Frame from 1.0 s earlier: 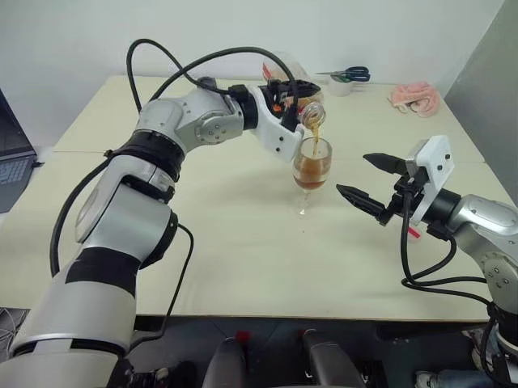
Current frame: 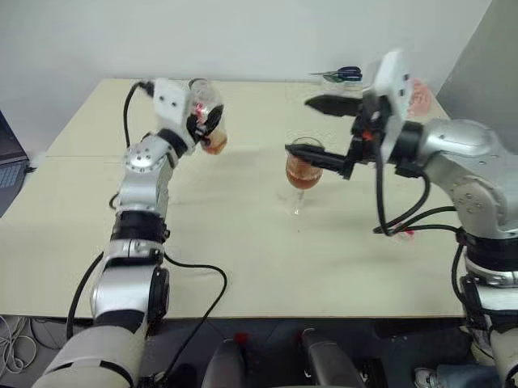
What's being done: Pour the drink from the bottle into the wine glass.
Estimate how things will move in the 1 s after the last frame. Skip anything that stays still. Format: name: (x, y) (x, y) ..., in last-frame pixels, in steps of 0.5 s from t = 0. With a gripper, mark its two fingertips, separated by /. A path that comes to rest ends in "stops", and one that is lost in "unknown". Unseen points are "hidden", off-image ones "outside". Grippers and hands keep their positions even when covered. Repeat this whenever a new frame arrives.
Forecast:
clear plastic drink bottle: (208, 117) (184, 157) (182, 161)
left gripper: (190, 101)/(223, 105) (159, 137)/(192, 139) (147, 144)/(190, 146)
right gripper: (304, 102)/(284, 146) (255, 143)/(245, 188) (252, 145)/(243, 190)

